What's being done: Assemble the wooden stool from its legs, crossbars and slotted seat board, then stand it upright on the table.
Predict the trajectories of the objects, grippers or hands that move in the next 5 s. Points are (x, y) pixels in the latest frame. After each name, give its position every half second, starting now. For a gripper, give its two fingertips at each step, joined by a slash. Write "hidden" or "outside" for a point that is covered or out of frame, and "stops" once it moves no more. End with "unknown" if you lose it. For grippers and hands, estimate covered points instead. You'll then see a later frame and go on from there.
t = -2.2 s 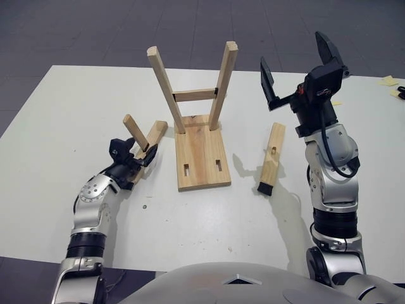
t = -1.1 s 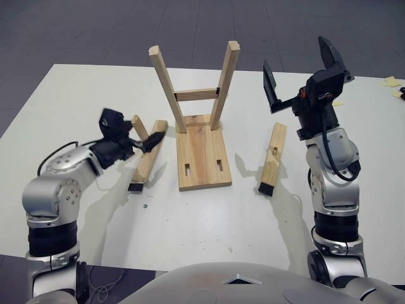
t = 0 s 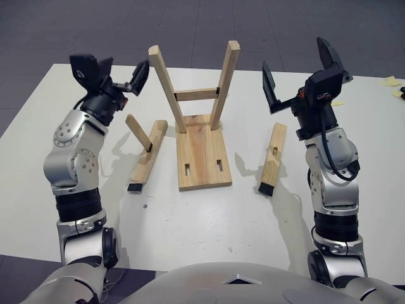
left gripper: (113, 58)/(148, 60) (125, 79)/(158, 86) (121, 74)/(154, 79) (121, 75)/(154, 78) (122, 76)/(155, 79) (119, 68)/(153, 71) (119, 74)/(152, 76) (112, 70)/(147, 72) (87, 63)/(126, 70) (121, 140)/(149, 153) (134, 158)/(154, 172)
right gripper: (264, 61)/(318, 37) (263, 61)/(318, 37) (261, 62)/(314, 38) (260, 63)/(313, 38) (260, 63)/(312, 39) (259, 63)/(312, 39) (253, 70)/(304, 46) (250, 77)/(299, 55) (245, 91)/(291, 69) (250, 95)/(297, 74) (249, 93)/(296, 73)

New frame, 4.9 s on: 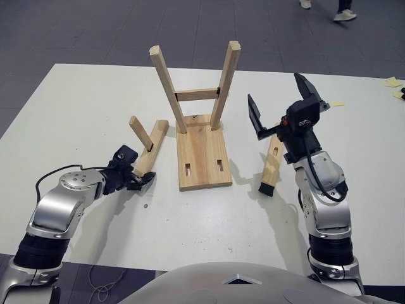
wooden leg with crossbar: (147, 150) (148, 145) (54, 8) (173, 18) (231, 26) (245, 35) (253, 44) (260, 64) (258, 123) (249, 130) (256, 117)
left gripper: (134, 158)/(156, 173) (135, 156)/(146, 167) (43, 0)/(65, 1) (156, 24)/(175, 36) (209, 36)/(227, 55) (221, 50)/(237, 69) (226, 62)/(241, 80) (198, 42)/(225, 69) outside (85, 0)/(119, 0) (95, 5)/(127, 0)
right gripper: (249, 94)/(295, 73) (251, 92)/(298, 72) (295, 4)/(337, 6) (283, 1)/(313, 2) (272, 0)/(294, 0) (274, 0)/(288, 0) (276, 0)/(284, 0) (272, 24)/(281, 25) (261, 98)/(270, 98) (251, 103)/(260, 104) (255, 90)/(264, 90)

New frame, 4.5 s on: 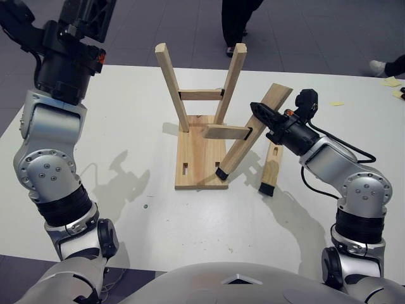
wooden leg with crossbar: (249, 130) (256, 117) (262, 103) (259, 100) (258, 97) (259, 100) (259, 111) (259, 120) (257, 122) (257, 120) (262, 108)
left gripper: (85, 0)/(119, 0) (95, 5)/(127, 0) (105, 9)/(135, 0) (111, 14)/(139, 1) (116, 17)/(143, 1) (119, 19)/(145, 3) (121, 23)/(147, 7) (123, 26)/(149, 11) (125, 29)/(152, 16) (129, 35)/(156, 23) (129, 33)/(157, 22)
right gripper: (251, 103)/(260, 104) (255, 90)/(264, 90) (259, 77)/(268, 75) (252, 77)/(260, 74) (249, 77)/(256, 72) (251, 80)/(258, 75) (252, 91)/(259, 87) (252, 102)/(261, 97) (252, 105)/(260, 102) (254, 96)/(262, 92) (270, 43)/(280, 41)

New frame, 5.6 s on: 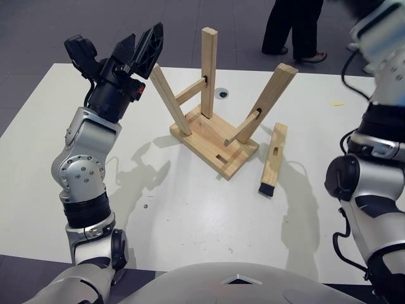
wooden leg with crossbar: (263, 106) (255, 113) stops
wooden leg with slot: (273, 159) (273, 159) (273, 159) (273, 159) (273, 157) (279, 151) (310, 76) hidden (229, 4) (220, 9) (215, 7)
left gripper: (134, 34)/(161, 23) (137, 37)/(165, 26) (138, 40)/(165, 28) (138, 42)/(165, 29) (141, 46)/(169, 35) (140, 47)/(168, 37) (141, 28)/(170, 16) (142, 0)/(180, 0) (156, 0)/(189, 0) (163, 0)/(187, 0) (152, 0)/(172, 0)
right gripper: outside (252, 25)/(264, 25) (259, 87)/(279, 84) (266, 149)/(294, 144) (257, 170)/(281, 162) (276, 165)/(292, 160) (296, 82)/(317, 79) (260, 6)/(295, 0) (236, 31)/(270, 3) (235, 48)/(260, 17) (233, 54)/(259, 19)

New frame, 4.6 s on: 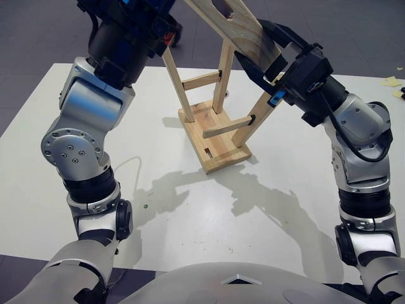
wooden stool seat with two legs: (207, 111) (207, 111) (207, 111) (204, 113) (201, 114) (200, 114) (200, 114) (200, 114) (215, 107) (219, 105) (221, 106)
wooden leg with crossbar: (255, 113) (255, 113) (255, 113) (231, 124) (212, 132) (204, 134) (204, 134) (204, 133) (214, 128) stops
wooden leg with slot: (218, 9) (215, 6) (198, 1) (150, 30) (126, 58) (122, 73) (132, 76) (130, 76) (141, 76) (156, 93) (160, 98)
left gripper: (165, 0)/(187, 0) (149, 0)/(169, 0) outside (120, 19)/(139, 17) (116, 28)/(133, 27) (109, 44)/(125, 42) (120, 47)/(135, 45) (118, 49)/(133, 47) (126, 47)/(141, 44) (146, 64)/(159, 64) (147, 69)/(161, 68)
right gripper: (235, 52)/(258, 20) (232, 54)/(259, 19) (277, 20)/(316, 2) (265, 56)/(304, 33) (231, 107)/(257, 68) (228, 129)/(239, 91) (211, 139)/(223, 113) (212, 135)/(223, 118) (220, 131)/(233, 115) (220, 128)/(234, 113) (220, 126)/(234, 111)

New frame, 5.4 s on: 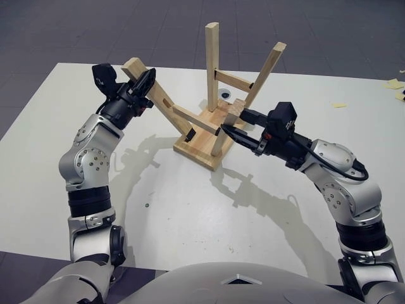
wooden stool seat with two legs: (222, 106) (220, 106) (220, 106) (220, 106) (220, 106) (219, 107) (219, 108) (222, 110) (231, 113) (234, 108) (234, 106)
wooden leg with crossbar: (217, 125) (216, 125) (216, 125) (215, 125) (214, 125) (214, 126) (214, 127) (218, 129) (228, 131) (231, 130) (230, 129)
wooden leg with slot: (159, 99) (160, 99) (160, 99) (161, 98) (162, 98) (164, 102) (167, 105) (172, 109) (183, 111) (184, 107) (183, 105)
left gripper: (142, 70)/(155, 68) (149, 71)/(162, 72) (149, 72)/(161, 72) (151, 71)/(164, 73) (154, 71)/(166, 74) (156, 77)/(168, 78) (159, 83)/(171, 83) (165, 87)/(177, 87) (176, 90)/(189, 90) (178, 88)/(199, 91) (159, 35)/(191, 37)
right gripper: (220, 125)/(234, 111) (220, 126)/(233, 111) (219, 125)/(232, 111) (218, 125)/(232, 111) (218, 125)/(231, 111) (217, 126)/(230, 112) (217, 127)/(230, 113) (216, 125)/(232, 111) (216, 120)/(237, 106) (229, 83)/(249, 77) (237, 50)/(254, 50)

